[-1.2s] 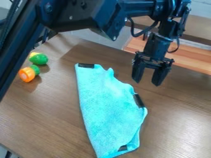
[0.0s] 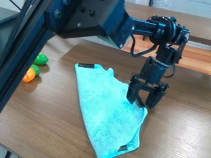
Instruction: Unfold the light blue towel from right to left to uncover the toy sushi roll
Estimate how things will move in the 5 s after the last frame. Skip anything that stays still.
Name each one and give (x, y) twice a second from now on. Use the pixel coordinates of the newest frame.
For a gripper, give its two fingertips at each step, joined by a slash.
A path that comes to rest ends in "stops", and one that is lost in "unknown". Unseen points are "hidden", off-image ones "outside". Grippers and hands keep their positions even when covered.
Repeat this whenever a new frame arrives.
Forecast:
light blue towel: (108, 110) (108, 110) (108, 110) (108, 110) (108, 110) (108, 110) (107, 110) (106, 110) (105, 111) (103, 113) (99, 113)
black robot gripper: (131, 103)/(150, 108) (130, 104)/(143, 108) (128, 100)/(138, 103) (124, 98)/(140, 102) (123, 99)/(141, 104) (125, 103)/(142, 107) (128, 106)/(139, 109) (130, 109)/(137, 111) (125, 99)/(131, 100) (107, 95)/(112, 96) (77, 94)/(83, 94)

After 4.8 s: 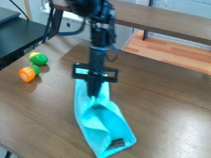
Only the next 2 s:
light blue towel: (100, 115) (96, 112) (89, 111) (82, 111) (78, 111)
black robot gripper: (91, 97)/(96, 97) (61, 92)/(67, 92) (47, 94)/(53, 94) (33, 97)/(39, 96) (25, 99)/(31, 98)

